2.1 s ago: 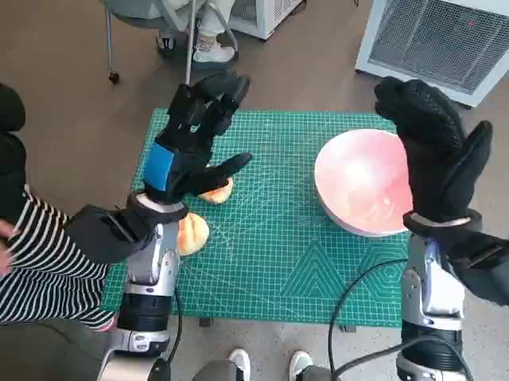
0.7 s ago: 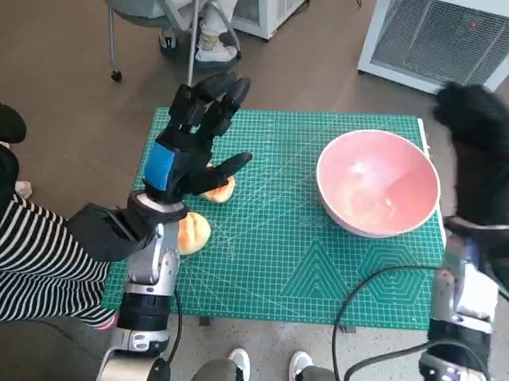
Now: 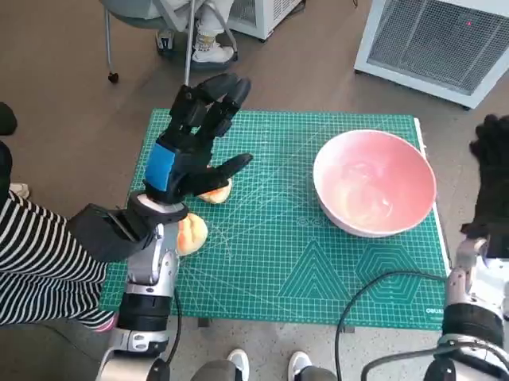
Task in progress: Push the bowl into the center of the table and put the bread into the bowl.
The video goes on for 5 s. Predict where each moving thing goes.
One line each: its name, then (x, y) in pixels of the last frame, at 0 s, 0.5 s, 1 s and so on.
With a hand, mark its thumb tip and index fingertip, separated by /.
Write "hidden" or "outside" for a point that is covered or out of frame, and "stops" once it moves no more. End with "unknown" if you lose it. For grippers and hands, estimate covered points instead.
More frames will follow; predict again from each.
pink bowl: (375, 183) (375, 183) (356, 184) (337, 185) (319, 187) (301, 191) stops
hand on the left: (250, 157)/(247, 82) (249, 156)/(247, 81) (247, 156)/(243, 80) (244, 155)/(240, 79) (241, 154)/(237, 79) (240, 156)/(237, 82) (238, 156)/(236, 81) (242, 154)/(239, 78) (241, 147)/(241, 68) (215, 136)/(225, 56) (191, 145)/(228, 69)
hand on the right: (507, 143)/(506, 118) (507, 155)/(481, 137) (478, 148)/(447, 135) (446, 141)/(412, 133) (429, 131)/(392, 123) (414, 122)/(374, 113) (440, 106)/(396, 90) (477, 106)/(417, 71) (472, 127)/(395, 82) (469, 135)/(384, 85) (466, 136)/(385, 89)

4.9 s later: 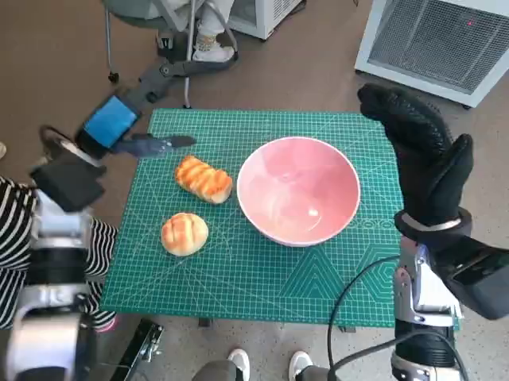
long striped bread: (203, 179) (203, 179) (203, 179) (203, 179) (203, 179) (203, 179) (203, 179) (203, 176) (208, 164) (235, 125) (281, 137)
hand on the left: (193, 141)/(231, 62) (183, 158)/(218, 95) (182, 171)/(215, 118) (188, 181)/(219, 134) (193, 192)/(221, 150) (197, 198)/(223, 159) (199, 198)/(224, 160) (199, 193)/(221, 159) (200, 180)/(222, 145) (216, 145)/(247, 99) (259, 150)/(304, 115)
hand on the right: (466, 137)/(385, 90) (465, 134)/(385, 89) (466, 132)/(386, 88) (471, 131)/(388, 86) (476, 130)/(390, 85) (477, 131)/(390, 86) (479, 134)/(391, 87) (480, 135)/(392, 88) (481, 135)/(393, 88) (482, 137)/(392, 89) (484, 139)/(395, 90)

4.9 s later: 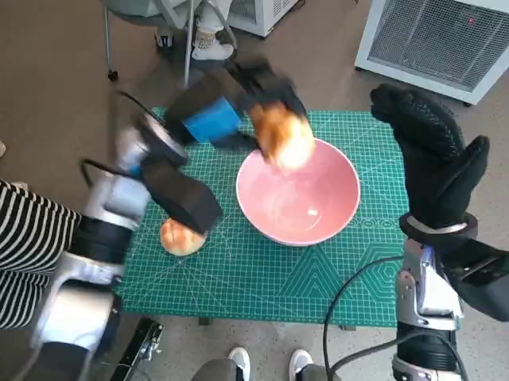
long striped bread: (281, 133) (282, 153) (284, 174) (286, 193) (291, 198) stops
round bread bun: (185, 233) (185, 233) (185, 233) (185, 233) (185, 233) (185, 233) (185, 233) (185, 233) (185, 237) (181, 237) (181, 220)
hand on the left: (258, 145)/(303, 113) (260, 168)/(307, 126) (262, 192)/(312, 140) (251, 209)/(302, 146) (196, 215)/(241, 145) (161, 233)/(206, 166) (158, 246)/(208, 183) (170, 258)/(217, 209) (175, 259)/(216, 225) (173, 256)/(206, 230) (177, 232)/(202, 214)
hand on the right: (484, 138)/(394, 89) (484, 144)/(398, 95) (484, 149)/(401, 101) (481, 154)/(402, 106) (471, 152)/(397, 106) (464, 150)/(394, 107) (460, 144)/(390, 103) (460, 145)/(389, 104) (467, 150)/(395, 108) (470, 152)/(399, 109) (471, 151)/(400, 108)

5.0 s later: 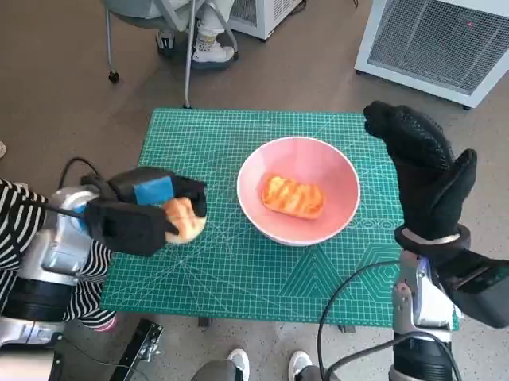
round bread bun: (181, 220) (208, 199) (235, 179) (263, 165) (282, 190) (289, 216) stops
hand on the left: (177, 232)/(202, 214) (202, 213)/(228, 196) (227, 195)/(255, 177) (255, 183)/(283, 165) (270, 192)/(309, 160) (269, 195)/(321, 139) (268, 179)/(309, 92) (275, 153)/(279, 47) (261, 162)/(264, 61) (250, 171)/(252, 73) (240, 174)/(241, 78)
hand on the right: (471, 151)/(400, 108) (473, 152)/(401, 108) (475, 153)/(403, 109) (478, 154)/(406, 109) (488, 157)/(413, 110) (497, 161)/(420, 111) (506, 154)/(429, 103) (506, 132)/(430, 80) (500, 126)/(423, 78) (492, 124)/(415, 77) (472, 128)/(399, 83)

